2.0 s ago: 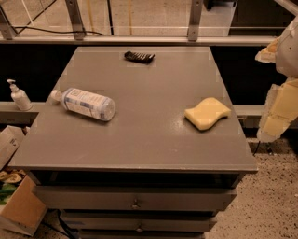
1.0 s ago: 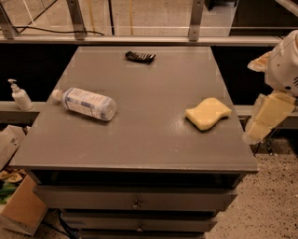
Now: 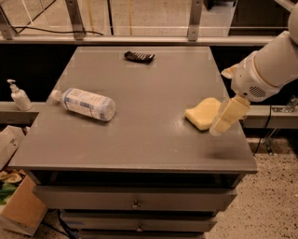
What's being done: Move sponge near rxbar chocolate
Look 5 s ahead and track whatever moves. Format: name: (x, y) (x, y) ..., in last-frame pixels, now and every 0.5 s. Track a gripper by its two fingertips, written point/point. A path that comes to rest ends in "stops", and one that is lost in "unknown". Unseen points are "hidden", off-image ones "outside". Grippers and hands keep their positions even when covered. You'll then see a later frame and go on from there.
yellow sponge: (207, 113) (207, 113) (207, 113) (207, 108) (206, 103) (205, 96) (203, 87) (199, 86) (188, 82) (177, 77) (169, 72)
robot gripper: (214, 133)/(222, 73) (206, 130)/(216, 79) (201, 128)/(210, 86) (200, 122)/(208, 88) (200, 115)/(205, 89) (198, 107)/(202, 88) (196, 96)/(199, 81) (193, 95)/(196, 80) (183, 90)/(184, 75) (173, 85)/(173, 70) (167, 80)/(165, 64)

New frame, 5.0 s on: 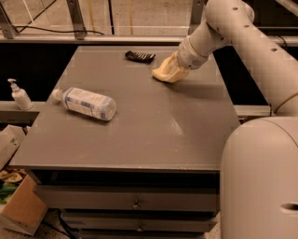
yellow sponge: (169, 72) (170, 71) (170, 71) (170, 71) (170, 71) (170, 71) (170, 71) (170, 70) (169, 67) stops
robot gripper: (167, 80)/(165, 64) (167, 79)/(165, 64) (167, 79)/(165, 64) (167, 79)/(165, 64) (167, 79)/(165, 64) (167, 79)/(165, 64) (167, 79)/(165, 64) (167, 82)/(165, 62) (169, 89)/(164, 58) (177, 95)/(167, 50) (179, 91)/(169, 44)

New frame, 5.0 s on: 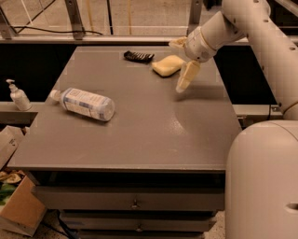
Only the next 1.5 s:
robot gripper: (179, 91)/(169, 44) (194, 87)/(189, 37) (209, 84)/(208, 30) (219, 82)/(221, 25)

